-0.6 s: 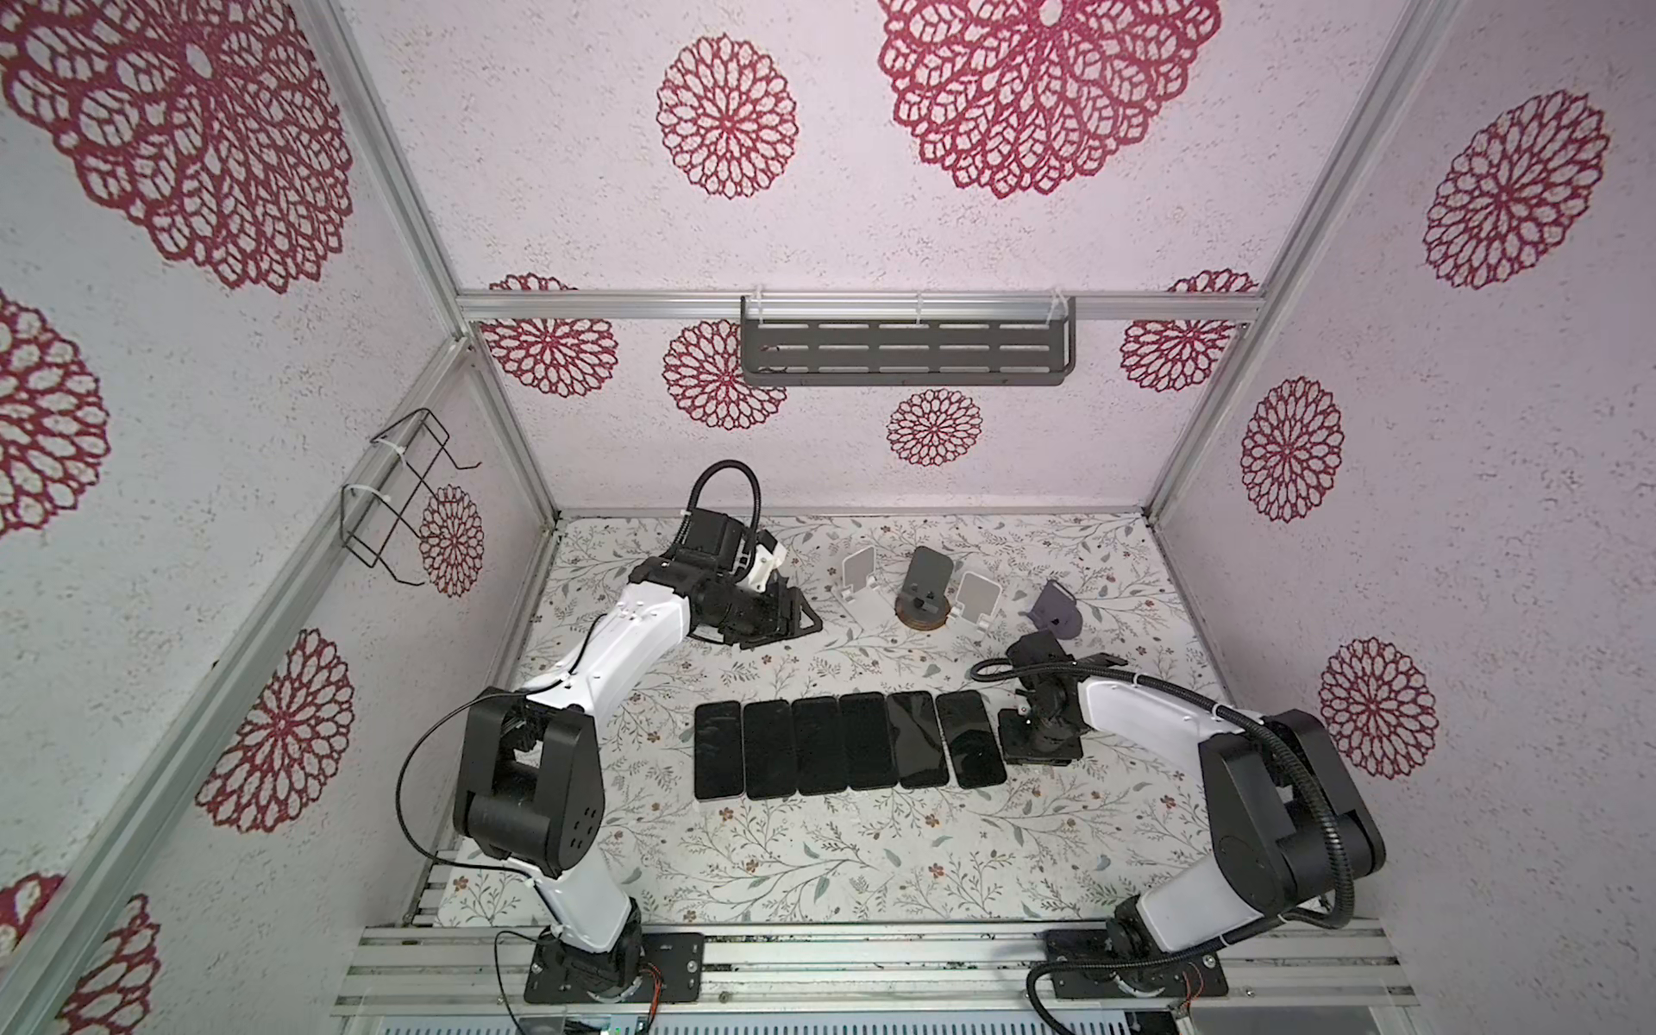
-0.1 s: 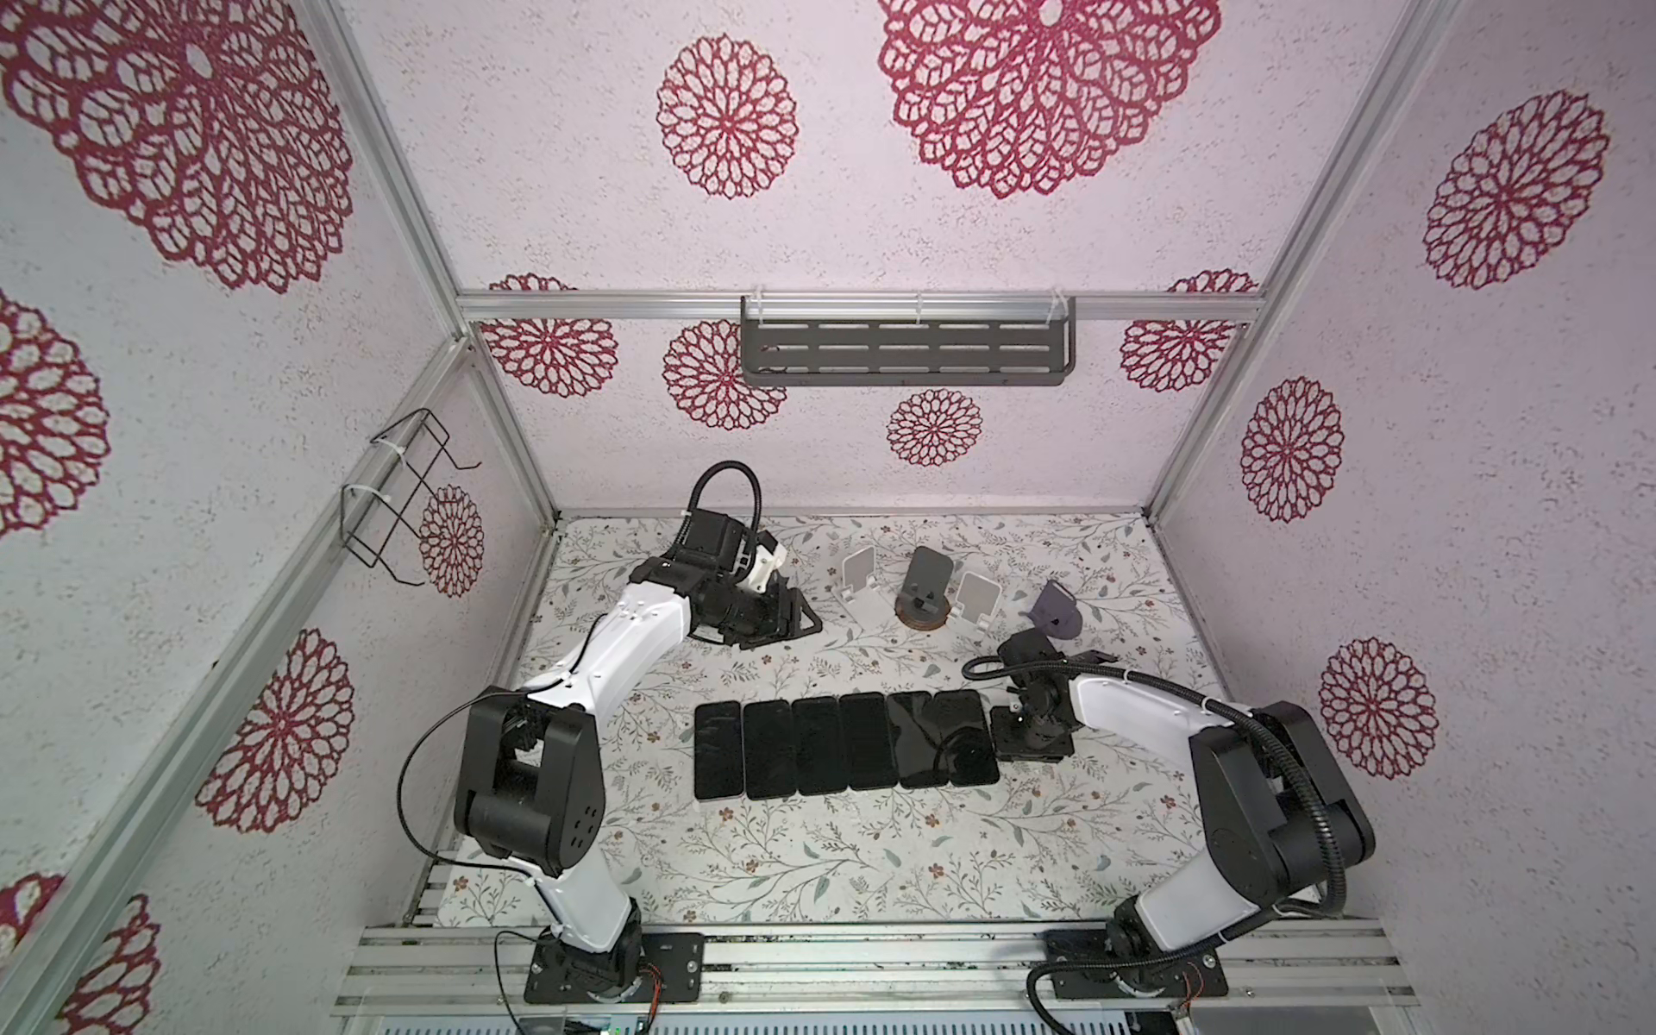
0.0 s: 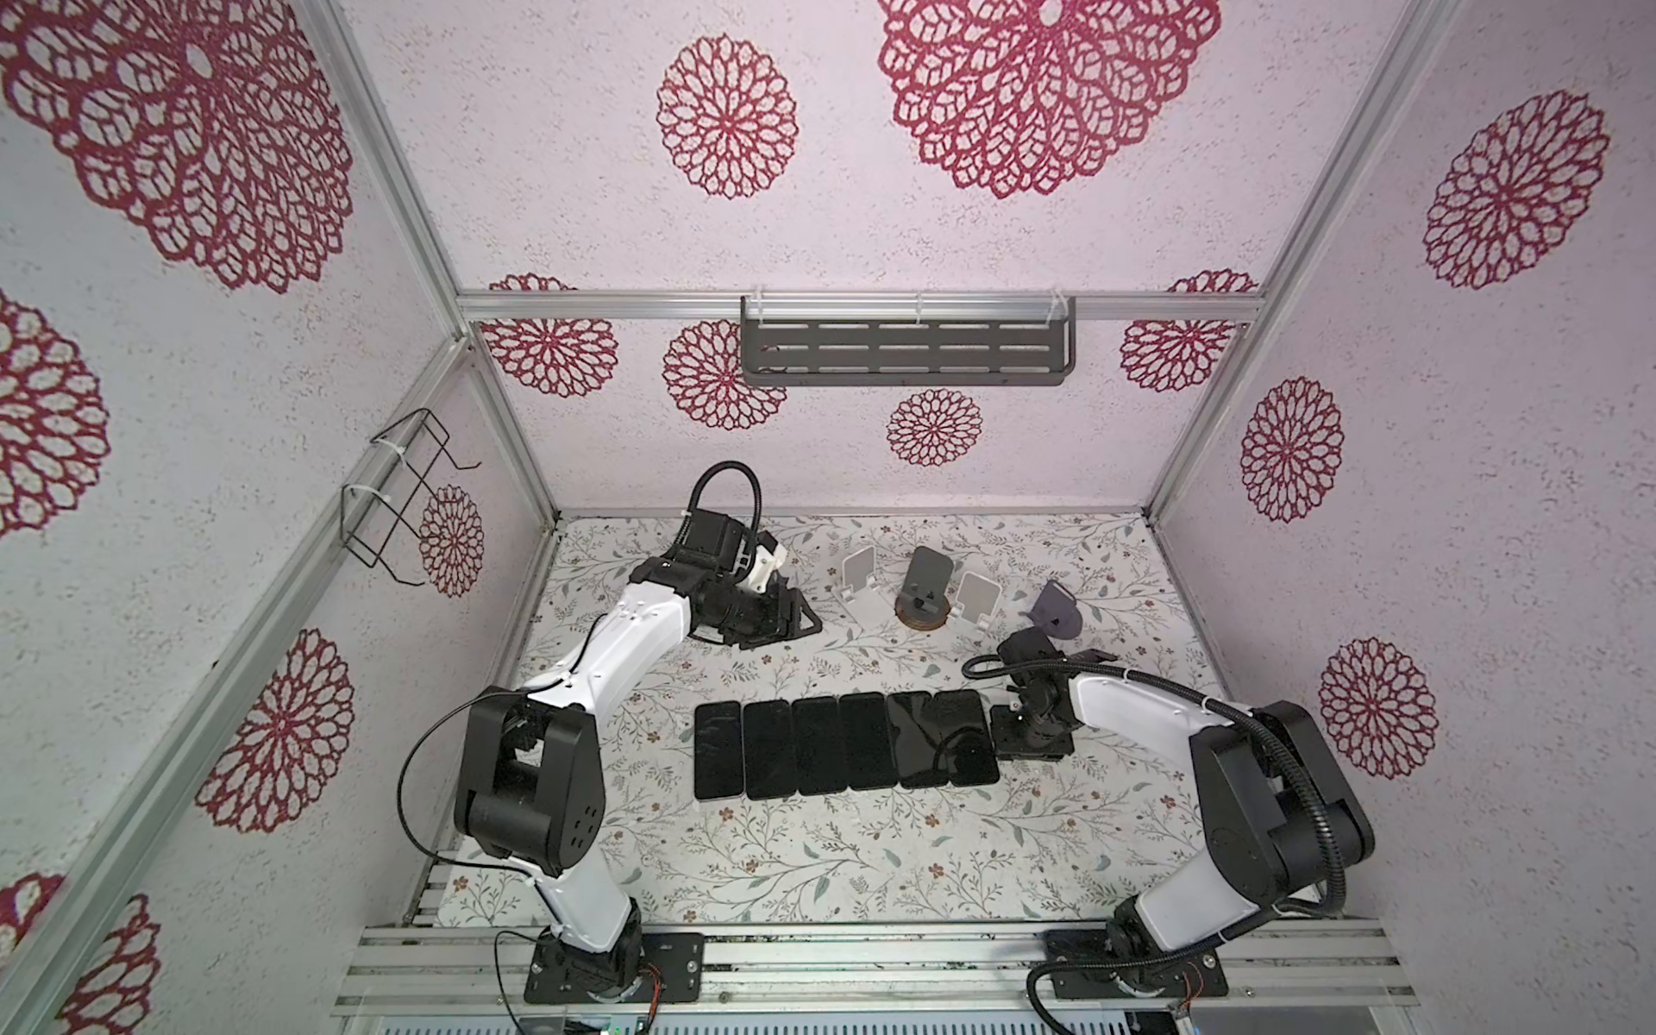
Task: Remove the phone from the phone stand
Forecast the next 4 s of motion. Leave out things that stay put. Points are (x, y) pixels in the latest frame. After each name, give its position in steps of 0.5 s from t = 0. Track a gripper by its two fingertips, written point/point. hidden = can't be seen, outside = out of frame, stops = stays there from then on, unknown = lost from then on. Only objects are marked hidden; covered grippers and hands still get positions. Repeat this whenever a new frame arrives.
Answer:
robot's left gripper: (791, 635)/(821, 628) (789, 636)/(821, 629) (770, 625)/(804, 622) (670, 592)/(739, 588) (551, 671)/(620, 641) (547, 675)/(612, 647) (556, 653)/(620, 631) stops
robot's right gripper: (996, 753)/(1024, 754) (1000, 741)/(1037, 740) (1038, 688)/(1109, 689) (1053, 690)/(1125, 693) (1063, 689)/(1135, 697) (1055, 660)/(1125, 664) (1065, 649)/(1134, 656) (1080, 655)/(1148, 669) (1081, 655)/(1149, 669)

